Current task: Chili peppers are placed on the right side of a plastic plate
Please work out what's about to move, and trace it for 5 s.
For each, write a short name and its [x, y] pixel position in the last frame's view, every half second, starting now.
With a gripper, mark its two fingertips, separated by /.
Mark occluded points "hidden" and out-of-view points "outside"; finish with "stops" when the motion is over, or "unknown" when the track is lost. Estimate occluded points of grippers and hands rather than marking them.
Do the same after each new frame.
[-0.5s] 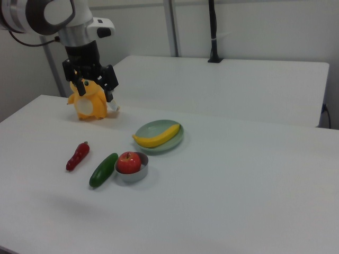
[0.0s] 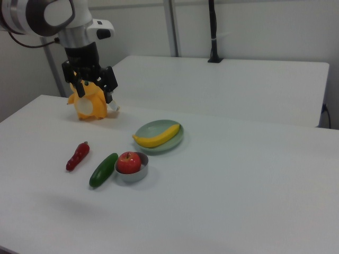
red chili pepper: [78, 156] [78, 156] [78, 156] [78, 156] [78, 156] [78, 156] [78, 156] [78, 156] [79, 157] [80, 156] [83, 146]
gripper: [109, 102]/[85, 96] [108, 107]/[82, 103] [87, 112]/[60, 110] [73, 114]/[47, 112] [75, 119]/[51, 116] [78, 133]/[57, 129] [85, 141]/[64, 138] [87, 152]/[67, 150] [89, 157]/[71, 154] [86, 158]/[75, 157] [84, 158]/[77, 158]

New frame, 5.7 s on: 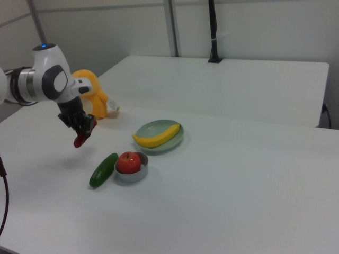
red chili pepper: [86, 133] [114, 126] [143, 119] [167, 123] [189, 132] [192, 138] [194, 143] stops
gripper: [89, 137]/[82, 136] [112, 119]/[104, 118] [143, 117]/[135, 116] [181, 130]/[173, 128] [193, 138]/[186, 136] [198, 147]/[191, 145] [200, 149]/[188, 146] [205, 143]/[185, 138] [202, 114]/[180, 108] [162, 94]/[141, 83] [122, 93]/[102, 79]

